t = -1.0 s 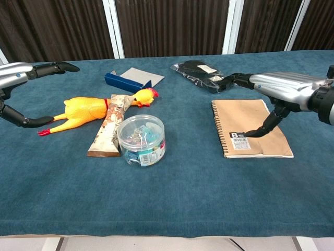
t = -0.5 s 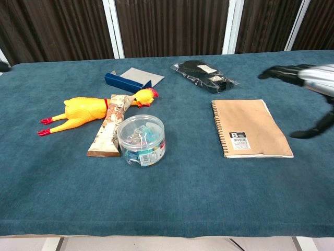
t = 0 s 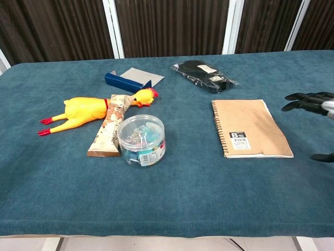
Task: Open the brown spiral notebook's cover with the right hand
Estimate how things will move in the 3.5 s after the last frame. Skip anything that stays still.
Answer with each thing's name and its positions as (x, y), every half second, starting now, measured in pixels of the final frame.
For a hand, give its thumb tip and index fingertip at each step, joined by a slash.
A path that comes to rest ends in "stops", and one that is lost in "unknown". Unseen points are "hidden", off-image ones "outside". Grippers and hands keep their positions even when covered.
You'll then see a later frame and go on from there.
brown spiral notebook: (250, 129) (250, 129) (249, 129) (245, 121) (240, 118) (229, 121) (216, 120) (216, 120)
right robot hand: (311, 157)/(282, 110) (291, 157)/(268, 118) (285, 156)/(264, 118) (272, 144)/(253, 108) (244, 129)/(227, 91) (201, 116)/(187, 72) (173, 112)/(160, 66) (201, 106)/(186, 52)

